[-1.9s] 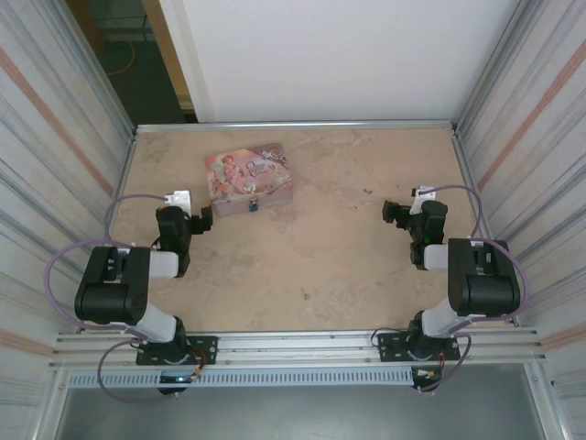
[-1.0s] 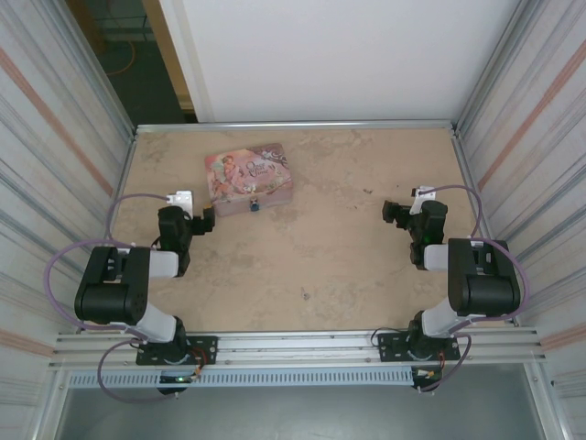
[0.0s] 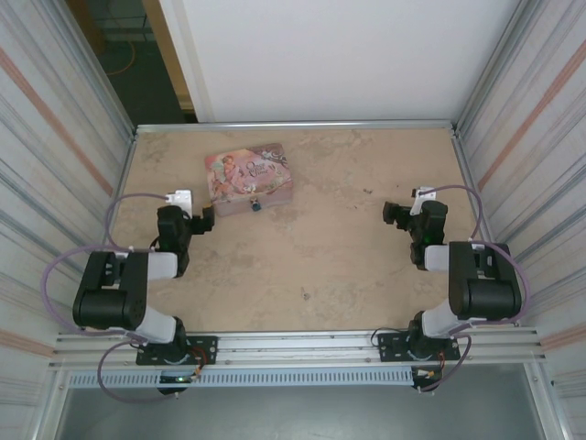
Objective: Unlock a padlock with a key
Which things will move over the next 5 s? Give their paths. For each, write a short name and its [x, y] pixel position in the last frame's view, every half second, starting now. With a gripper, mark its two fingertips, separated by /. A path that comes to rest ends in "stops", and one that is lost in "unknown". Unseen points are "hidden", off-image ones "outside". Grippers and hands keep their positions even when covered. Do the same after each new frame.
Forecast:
pink illustrated tin box: [249, 179] [249, 179] [249, 179] [249, 179] [249, 179] [264, 179] [292, 191] [306, 196] [316, 199] stops
small blue padlock: [255, 205] [254, 206] [256, 205] [253, 206] [257, 205] [265, 207] [291, 220] [303, 225] [308, 228] [306, 226] hidden
robot's left gripper: [172, 205]/[204, 204] [161, 187]/[195, 183] [173, 193]/[198, 179] [192, 192]/[213, 177] [207, 189]/[225, 174] [225, 183]/[245, 172] [255, 186]/[277, 179] [277, 186]/[299, 182] [275, 185]/[299, 182] [255, 191]/[281, 193] [227, 236]/[253, 232]
robot's right gripper: [393, 201]/[423, 205] [390, 183]/[421, 189] [310, 177]/[339, 180] [283, 172]/[310, 177] [273, 172]/[298, 177] [281, 180]/[304, 184] [306, 201]/[330, 205] [322, 212]/[349, 218] [335, 207]/[364, 214] [330, 243]/[359, 242] [311, 277]/[334, 272]

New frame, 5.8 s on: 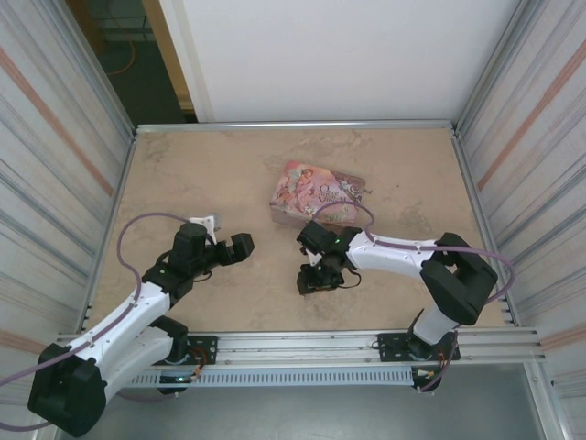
robot's left gripper: [224, 243]/[249, 237] [225, 243]/[250, 237] [224, 243]/[249, 237] [224, 243]/[249, 237] [223, 244]/[248, 238] [221, 244]/[246, 238] [223, 242]/[247, 236] [244, 224]/[259, 211] [269, 207]/[270, 184] [299, 199]/[296, 178] [301, 196]/[298, 180]
robot's right gripper: [303, 291]/[314, 289] [303, 293]/[312, 292] [302, 292]/[310, 291] [303, 295]/[309, 294] [301, 297]/[306, 296] [302, 298]/[302, 298] [303, 269]/[303, 269] [310, 229]/[310, 229] [299, 206]/[299, 206] [293, 205]/[293, 205] [292, 203]/[292, 203]

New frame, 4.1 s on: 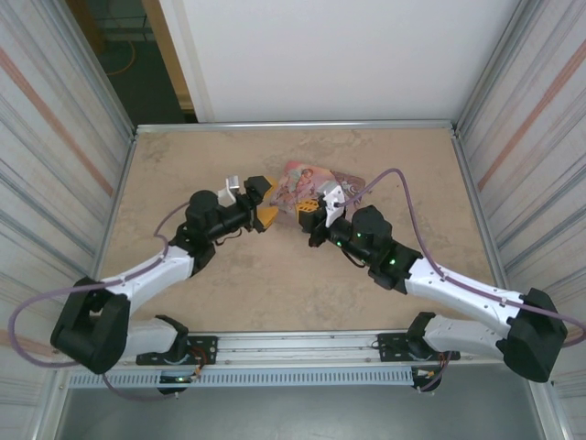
robot's left gripper: [277, 205]/[277, 182] [301, 197]/[298, 178] [301, 195]/[298, 180] [300, 192]/[299, 186] [299, 191]/[299, 190] [289, 185]/[289, 184] stops
robot's right gripper: [298, 203]/[298, 203] [292, 206]/[292, 206] [292, 203]/[292, 203] [294, 205]/[294, 205] [296, 206]/[296, 206] [304, 205]/[313, 198] [306, 203]/[313, 196] [288, 207]/[292, 202] [278, 202]/[281, 198] stops

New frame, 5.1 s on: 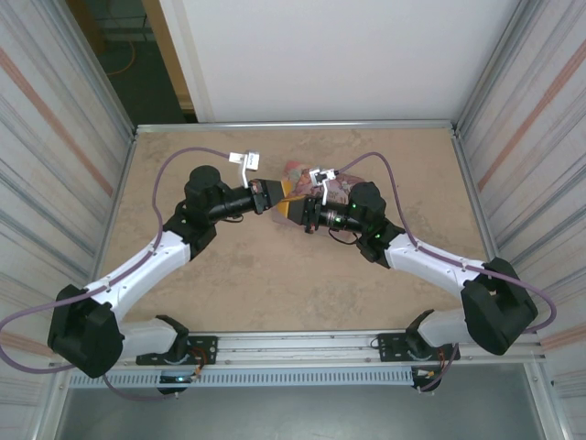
robot's left gripper: [289, 182]/[289, 182] [286, 181]/[287, 181] [286, 181]/[287, 181] [286, 181]/[286, 181] [273, 178]/[279, 180] [248, 200]/[264, 204] [262, 224]/[279, 225] [284, 224]/[299, 226] [295, 225]/[310, 228] [298, 227]/[311, 229] [300, 227]/[312, 228]
robot's right gripper: [280, 202]/[280, 202] [280, 202]/[281, 201] [277, 201]/[279, 199] [276, 200]/[276, 200] [284, 205]/[284, 205] [322, 207]/[322, 207] [335, 213]/[335, 213] [339, 210]/[339, 210] [339, 212]/[339, 212] stops

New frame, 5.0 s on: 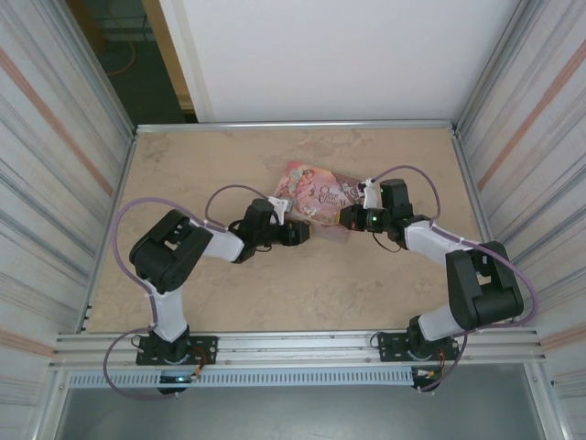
pink illustrated tin box: [317, 201] [318, 201] [318, 200] [318, 200] [320, 202] [323, 204] stops
robot's left gripper: [300, 227]/[312, 228] [304, 227]/[315, 228] [309, 229]/[318, 229] [310, 227]/[316, 228] [308, 229]/[314, 229] [312, 231]/[317, 230] stops
robot's right gripper: [337, 215]/[337, 215] [337, 215]/[337, 215] [337, 215]/[337, 215] [336, 216]/[336, 216] [339, 211]/[339, 211] [345, 224]/[345, 224] [336, 254]/[336, 254] [330, 254]/[330, 254] [328, 249]/[328, 249] [326, 245]/[326, 245] [323, 241]/[323, 241]

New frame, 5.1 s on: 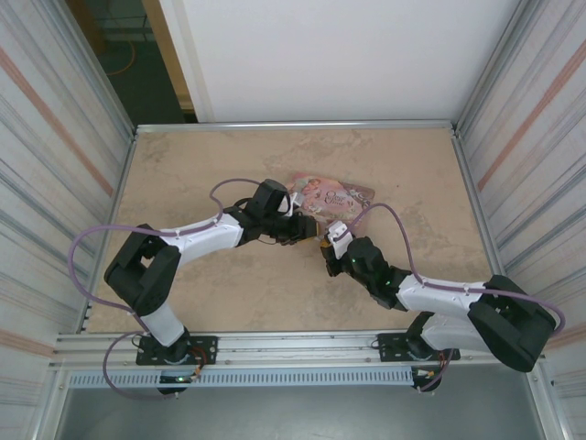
pink illustrated tin box: [327, 206] [325, 205] [324, 204] [322, 203] [319, 201] [319, 200] [321, 199] [322, 199] [319, 200] [316, 200] [312, 201]
robot's left gripper: [314, 234]/[319, 232] [314, 234]/[319, 231] [314, 230]/[319, 228] [312, 228]/[317, 225] [311, 224]/[316, 222] [310, 224]/[315, 222] [313, 234]/[318, 231] [313, 234]/[319, 230] [304, 235]/[314, 230] [279, 226]/[289, 221] [272, 232]/[281, 225]
robot's right gripper: [323, 240]/[323, 240] [322, 239]/[322, 239] [321, 235]/[321, 235] [318, 232]/[318, 232] [314, 227]/[314, 227] [313, 226]/[313, 226] [316, 237]/[316, 237] [317, 237]/[317, 237] [315, 243]/[315, 243] stops

